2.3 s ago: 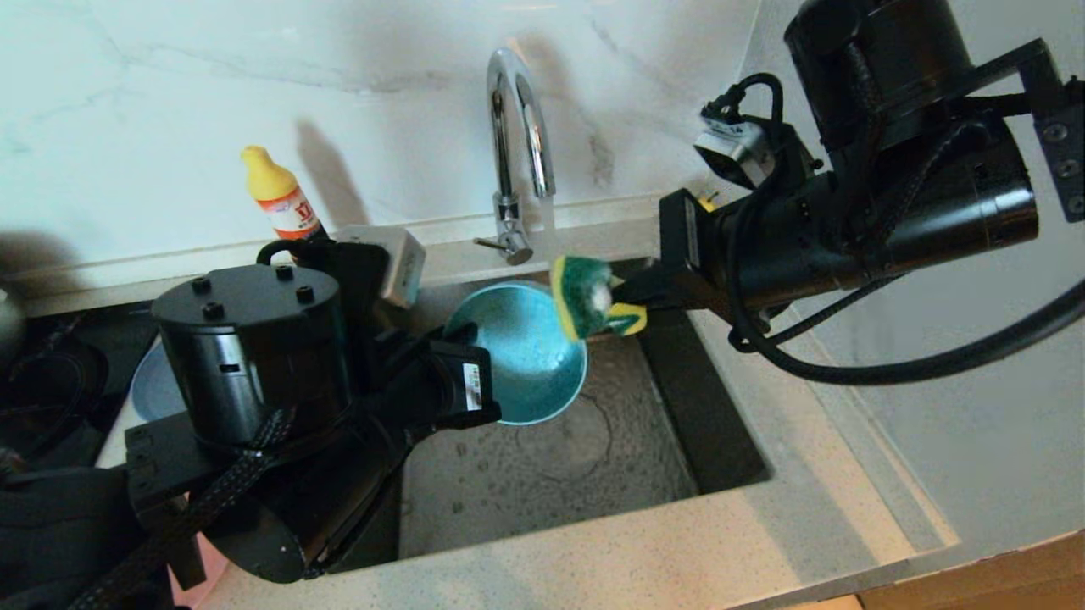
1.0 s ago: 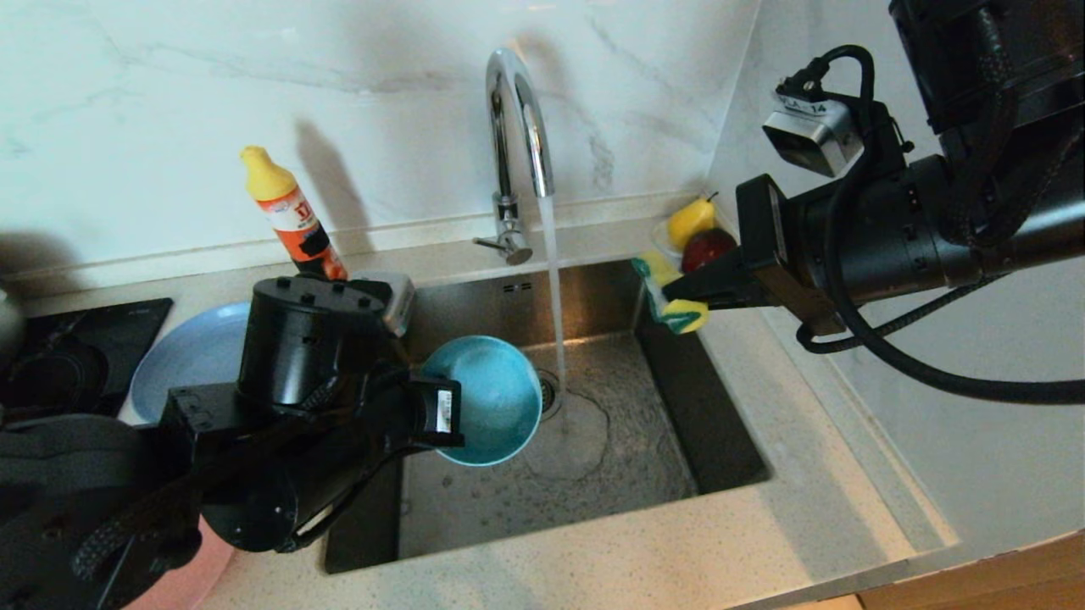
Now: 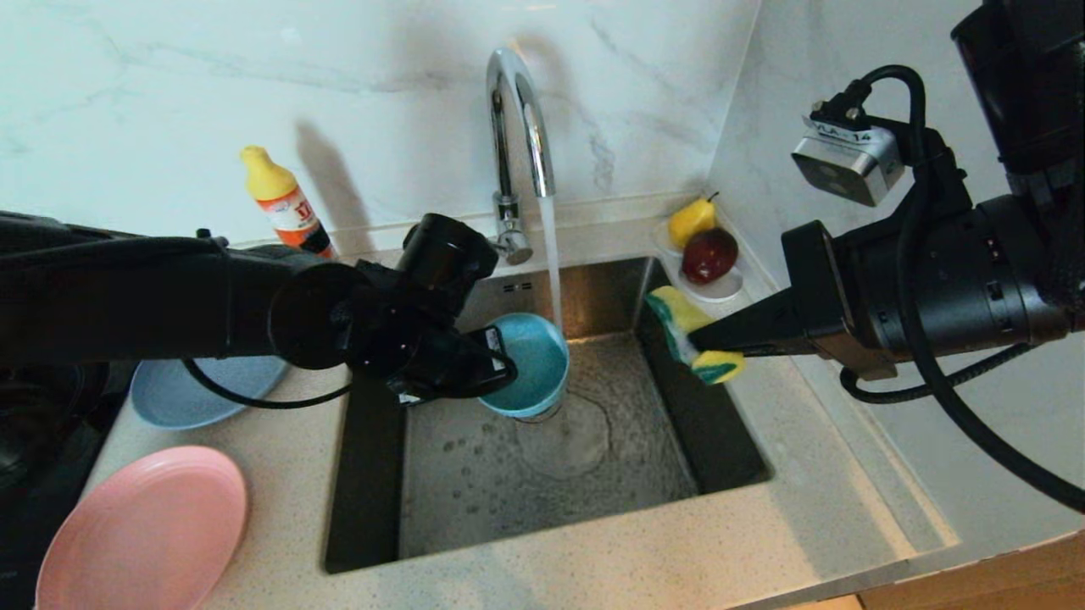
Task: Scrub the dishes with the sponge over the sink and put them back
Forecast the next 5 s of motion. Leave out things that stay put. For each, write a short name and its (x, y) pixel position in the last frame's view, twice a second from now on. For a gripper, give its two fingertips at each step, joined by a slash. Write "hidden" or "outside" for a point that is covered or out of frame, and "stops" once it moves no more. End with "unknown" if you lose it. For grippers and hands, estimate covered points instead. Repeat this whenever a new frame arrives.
turquoise bowl: (517, 368) (519, 364) (523, 360) (530, 355) (533, 358) (532, 367) (546, 365) (526, 368) (491, 310) (455, 235) (419, 161)
yellow and green sponge: (692, 336) (693, 339) (694, 345) (697, 352) (699, 352) (699, 355) (703, 353) (705, 357) (703, 365) (700, 375) (697, 385)
robot's left gripper: (475, 378)/(478, 377) (481, 376)/(483, 376) (482, 375)/(484, 374) (492, 369)/(494, 368) (493, 374)/(495, 373) (490, 378)/(492, 378) (504, 379)/(506, 378) (490, 385)/(492, 384) (427, 336)/(429, 334) (376, 226)/(378, 225) (376, 170)/(378, 170)
robot's right gripper: (685, 352)/(686, 353) (687, 359)/(688, 360) (686, 361)/(688, 361) (690, 369)/(692, 370) (691, 370)/(693, 371) (691, 373)/(692, 373) (696, 368)/(697, 369) (701, 375)/(703, 376) (706, 384)/(708, 384) (706, 395)/(707, 396) (689, 405)/(691, 405)

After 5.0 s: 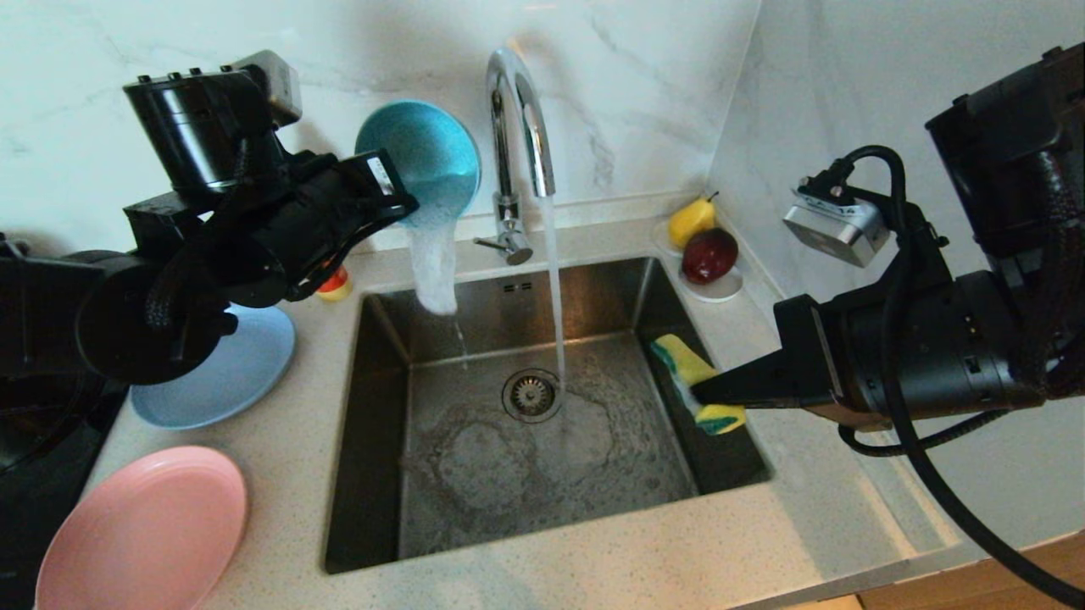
turquoise bowl: (419, 161) (397, 119) (375, 78) (357, 65) (335, 145) (193, 201) (104, 245) (63, 294) (29, 338) (19, 363) (22, 372)
yellow and green sponge: (697, 385) (696, 387) (695, 390) (695, 391) (700, 389) (703, 391) (705, 393) (707, 392) (709, 392) (712, 395) (714, 401)
robot's left gripper: (376, 170)/(378, 170) (342, 101)/(344, 100) (329, 72)/(332, 71) (317, 54)/(319, 53) (315, 163)/(317, 163) (131, 233)/(134, 232) outside/(2, 281) outside outside outside outside
robot's right gripper: (689, 405)/(691, 405) (688, 407)/(689, 408) (686, 410)/(688, 411) (684, 411)/(685, 412) (693, 409)/(694, 409) (695, 407)/(697, 408) (702, 411)/(704, 411) (708, 410)/(710, 410) (704, 411)/(705, 411) (704, 412)/(706, 412) (706, 420)/(708, 420)

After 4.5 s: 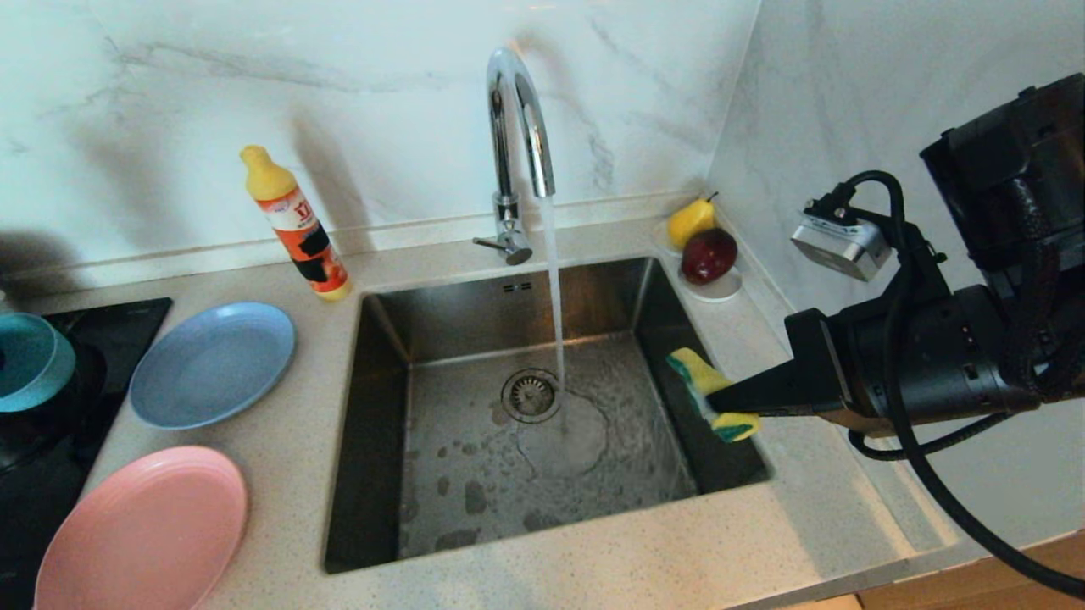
turquoise bowl: (19, 363) (21, 371) (21, 382) stops
yellow and green sponge: (712, 395) (713, 400) (714, 409) (713, 416) (716, 422) (726, 424) (735, 420) (740, 421) (744, 429) (746, 432) (752, 437)
robot's left gripper: outside outside outside outside/(7, 411) outside outside outside (17, 415)/(68, 392) (73, 439)/(147, 406) (88, 437)/(167, 396) (117, 421)/(188, 374)
robot's right gripper: (705, 413)/(706, 413) (707, 419)/(708, 420) (706, 429)/(708, 429) (708, 433)/(709, 433) (710, 439)/(711, 439) (721, 440)/(722, 440) (732, 438)/(733, 438) (736, 439)/(737, 439) (741, 449)/(742, 449) (743, 448)/(744, 449) (750, 456)/(751, 457)

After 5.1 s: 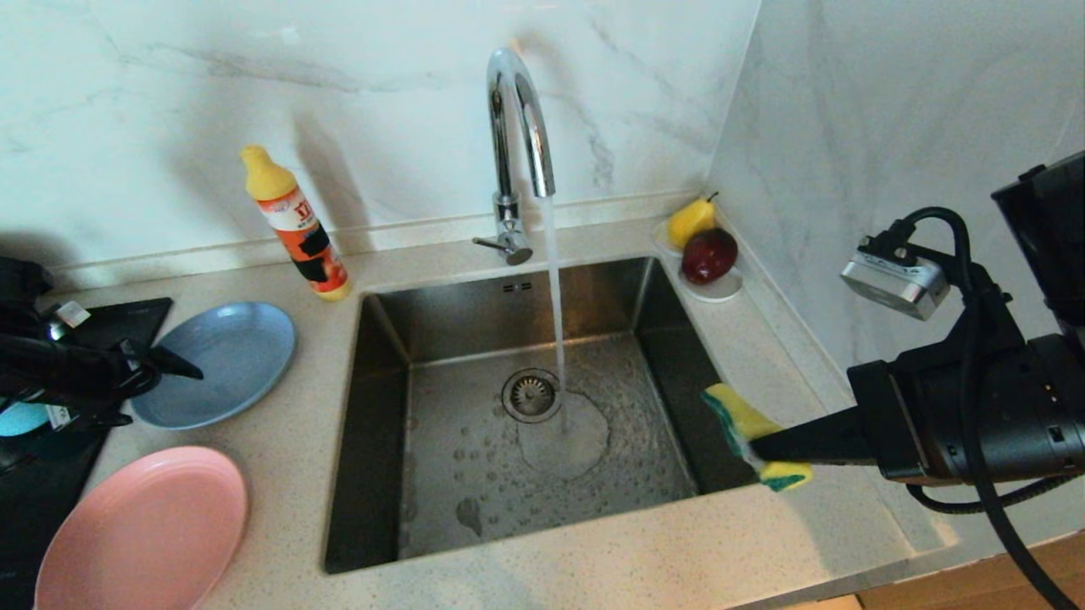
yellow and green sponge: (754, 439) (758, 445) (758, 446) (758, 449) (761, 453) (763, 456) (758, 457) (757, 460) (760, 465) stops
blue plate: (212, 364) (212, 364) (218, 362) (211, 364) (199, 368) (191, 370) (186, 372) (183, 373) (183, 373) (185, 372) (191, 368)
robot's left gripper: (125, 422)/(195, 375) (138, 413)/(206, 365) (143, 409)/(201, 368) (146, 395)/(149, 393) (108, 402)/(109, 401) (106, 411)/(107, 411) (105, 414)/(106, 414) (97, 423)/(136, 395) (101, 425)/(155, 377) (104, 424)/(163, 368) (122, 415)/(151, 387)
robot's right gripper: (750, 459)/(752, 460) (753, 467)/(755, 467) (755, 468)/(757, 468) (754, 467)/(756, 467) (756, 472)/(758, 472) (763, 481)/(764, 481) (756, 481)/(757, 482) (754, 479)/(755, 479) (758, 485)/(759, 485) (760, 489)/(762, 489) (762, 497)/(763, 497)

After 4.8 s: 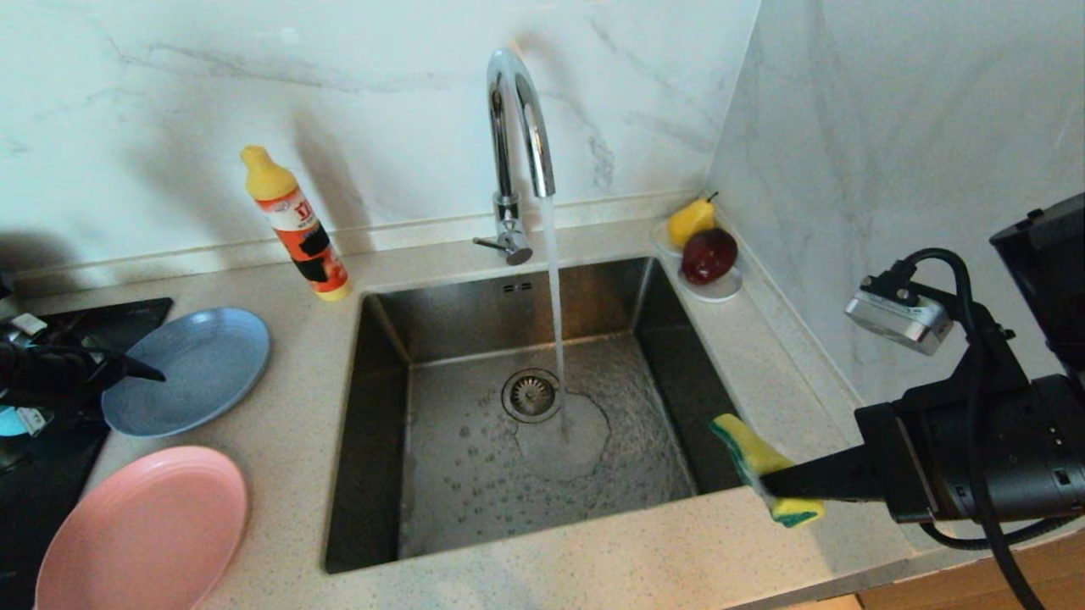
yellow and green sponge: (765, 471) (757, 465) (751, 461) (750, 468) (749, 469) (751, 468) (753, 467) (754, 465) (752, 462) stops
blue plate: (187, 371) (197, 363) (201, 353) (142, 317) (72, 241) (85, 182) (153, 143) (228, 128) (332, 208) (436, 288) (519, 350)
robot's left gripper: (114, 419)/(156, 378) (138, 403)/(138, 403) (128, 394)/(128, 394) (51, 355)/(52, 355) outside outside outside (141, 163)/(141, 162) (281, 279)/(282, 279) (370, 333)/(371, 333) (431, 344)/(431, 344)
robot's right gripper: (761, 494)/(762, 494) (756, 492)/(758, 492) (748, 483)/(749, 483) (746, 490)/(747, 491) (744, 491)/(746, 491) (750, 498)/(752, 498) (752, 489)/(753, 490) (751, 489)/(753, 489) (757, 490)/(758, 490) (750, 488)/(751, 488) (744, 477)/(745, 478)

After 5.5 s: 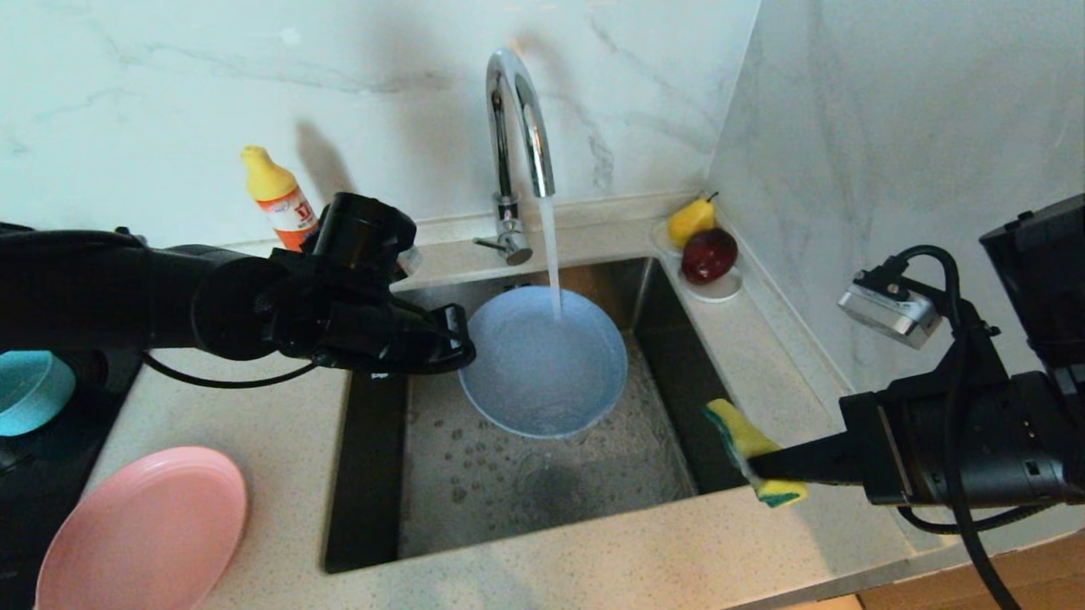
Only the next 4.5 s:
yellow and green sponge: (753, 454) (766, 442) (773, 439) (771, 441) (769, 445) (769, 446) (768, 450) (768, 452) (760, 439) (748, 419)
blue plate: (542, 361) (565, 358) (585, 369) (527, 378) (463, 336) (418, 263) (411, 226) (415, 279) (418, 363) (419, 447)
robot's left gripper: (460, 353)/(461, 353) (491, 354)/(492, 353) (508, 360)/(509, 360) (446, 366)/(447, 366) (373, 321)/(374, 320) (314, 251)/(316, 251) (294, 190)/(295, 190) (301, 233)/(302, 233) (319, 352)/(320, 352) (322, 403)/(323, 403)
robot's right gripper: (748, 475)/(749, 475) (762, 457)/(763, 457) (768, 459)/(769, 459) (765, 458)/(766, 458) (764, 464)/(765, 465) (764, 467)/(765, 467) (762, 470)/(764, 470) (764, 472)/(765, 472) (765, 467)/(766, 468) (752, 439)/(753, 440)

